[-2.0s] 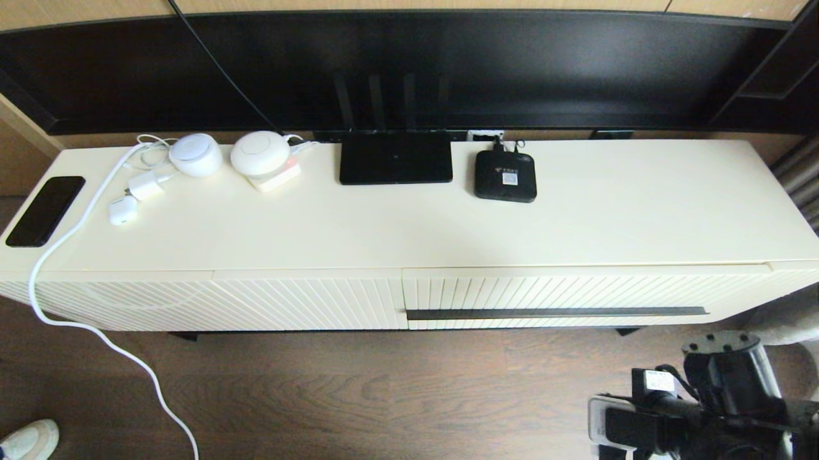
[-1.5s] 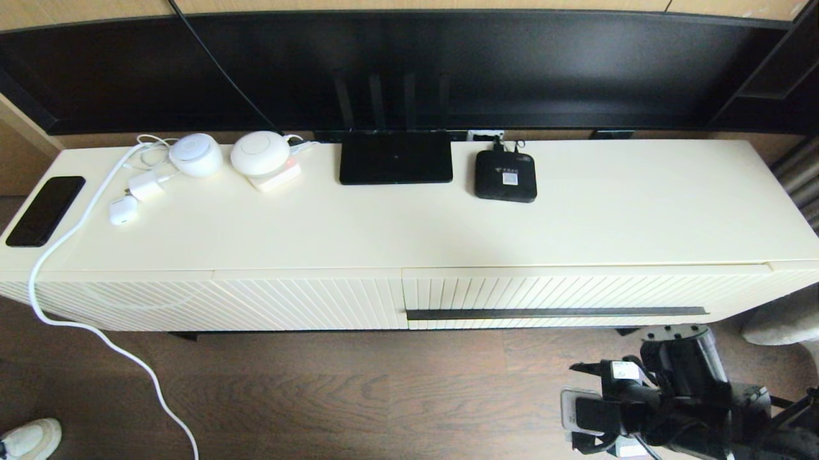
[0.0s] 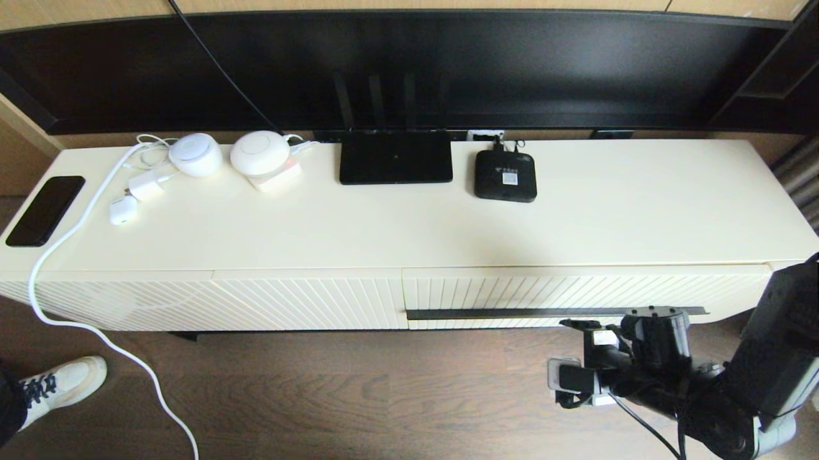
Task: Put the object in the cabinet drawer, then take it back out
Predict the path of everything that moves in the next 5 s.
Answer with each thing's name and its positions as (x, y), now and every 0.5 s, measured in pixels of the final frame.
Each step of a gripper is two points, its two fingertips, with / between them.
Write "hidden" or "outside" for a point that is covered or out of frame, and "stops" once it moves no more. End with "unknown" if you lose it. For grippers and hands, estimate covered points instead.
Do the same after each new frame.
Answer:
cream drawer with black handle: (563, 243) (563, 243) (563, 243) (563, 244) (566, 255) (571, 280) stops
robot's right gripper: (561, 381)/(561, 325) (552, 374)/(552, 320) (546, 363)/(547, 310) (548, 372)/(548, 319) (558, 394)/(556, 337) (575, 430)/(568, 367) (583, 420)/(578, 353) (610, 429)/(608, 354) (667, 448)/(674, 386) (693, 379)/(694, 378) (644, 333)/(645, 333)

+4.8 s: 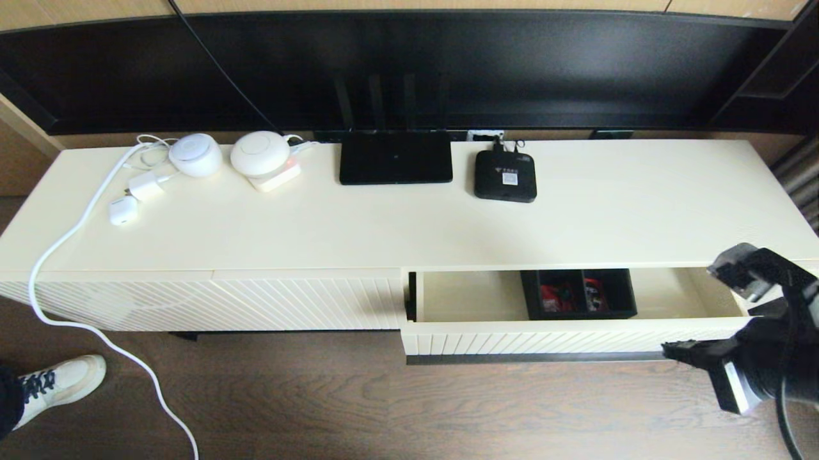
cream drawer with black handle: (572, 286) (572, 286) (572, 286) (572, 286) (572, 286) (573, 293) (577, 309) (582, 331) (586, 348) stops
black compartment organizer box: (577, 291) (577, 291) (577, 291) (577, 291) (577, 291) (579, 297) (582, 312) (587, 331) (591, 345) stops
robot's right gripper: (664, 349)/(665, 349) (619, 306)/(621, 306) (601, 301)/(602, 301) (589, 291)/(591, 291) (601, 307)/(602, 306) (605, 326)/(606, 325) (616, 361)/(617, 361) (628, 397)/(630, 396) (635, 422)/(637, 421) (630, 371)/(632, 371) (641, 368)/(656, 368)

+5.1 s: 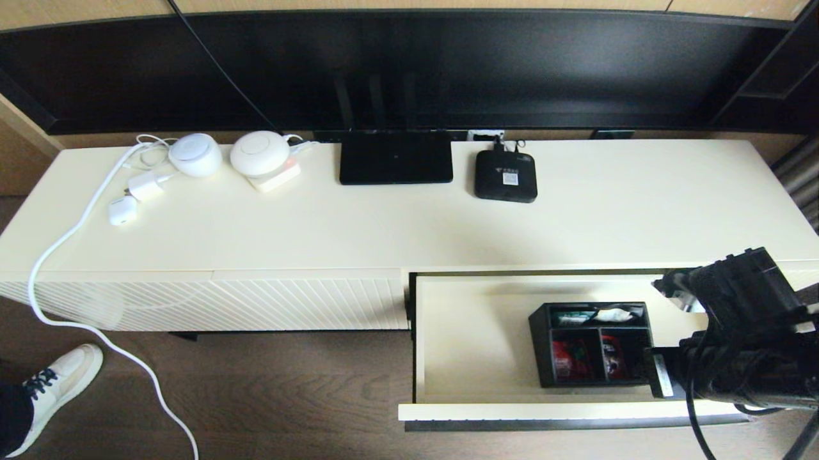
robot's right gripper: (636, 371)/(658, 370) (606, 379)/(659, 384) (585, 382)/(647, 386) (570, 379)/(633, 380) (568, 379)/(630, 377) (582, 379)/(622, 377) (602, 383)/(604, 383) (603, 377)/(605, 377) (609, 364)/(611, 364) (615, 350)/(617, 350) (616, 355)/(618, 355)

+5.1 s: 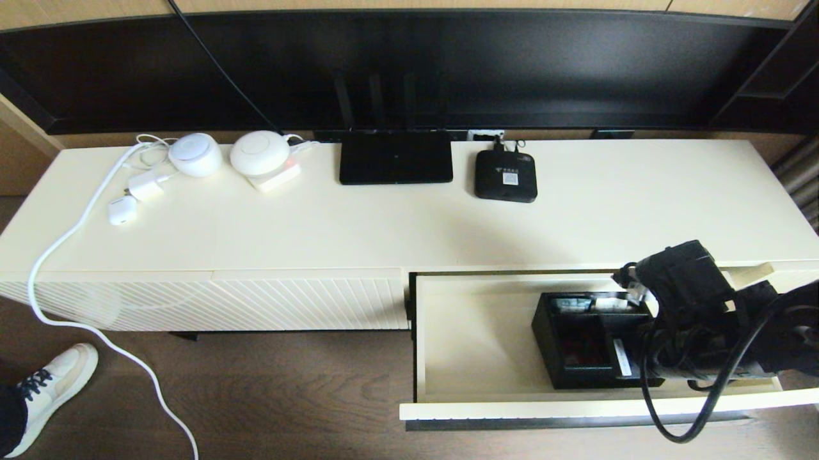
black compartment organizer box: (598, 340) (592, 342) (592, 342) (592, 342) (592, 342) (592, 342) (590, 341) (589, 344) (596, 337) (609, 326) (626, 322)
robot's right gripper: (615, 358)/(616, 358) (596, 361)/(627, 359) (578, 361)/(630, 358) (566, 359)/(623, 354) (564, 366)/(624, 361) (565, 368)/(623, 364) (590, 369)/(599, 368) (594, 369)/(596, 369) (599, 361)/(601, 361) (613, 353)/(616, 352) (631, 351)/(633, 351)

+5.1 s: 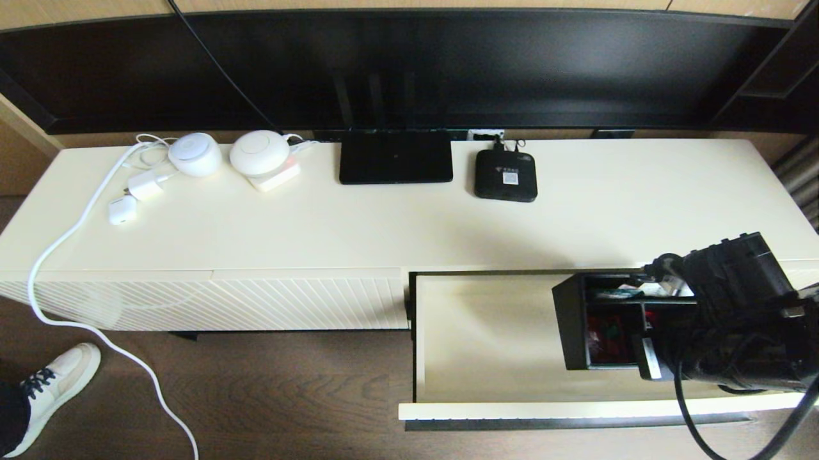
black compartment organizer box: (628, 322) (655, 318) (668, 279) (651, 216) (623, 199) (616, 188) stops
robot's right gripper: (634, 351)/(636, 351) (662, 351)/(665, 351) (672, 317)/(675, 317) (653, 247)/(656, 247) (625, 222)/(628, 222) (615, 209)/(617, 209) (614, 210)/(617, 210) (606, 207)/(628, 208) (606, 188)/(660, 190) (643, 240)/(681, 230) (656, 382)/(657, 381)

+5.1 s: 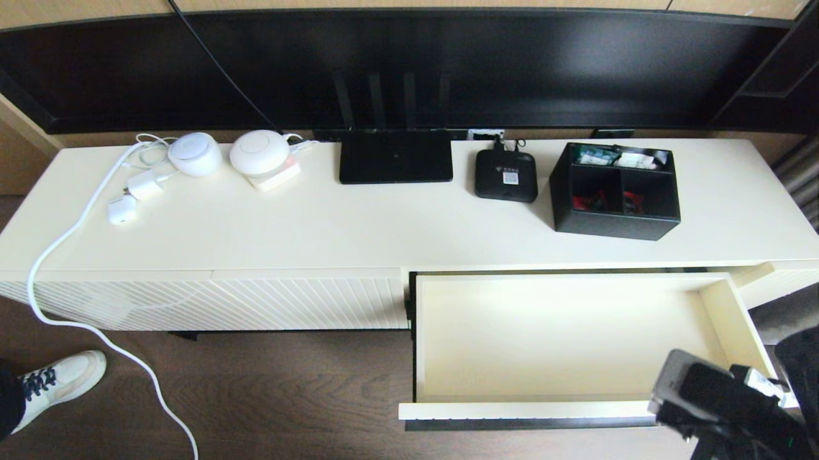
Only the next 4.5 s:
cream drawer with black handle: (586, 348) (586, 348) (586, 347) (583, 333) (575, 300) (572, 285) (568, 268) (565, 253) (563, 243) (563, 243)
robot's right gripper: (654, 401)/(655, 399) outside outside/(621, 459) (566, 395)/(567, 393) (551, 355)/(552, 354) (547, 342)/(548, 341) (533, 322)/(534, 321) (528, 307)/(529, 306) (526, 296)/(527, 296) (535, 303)/(536, 302)

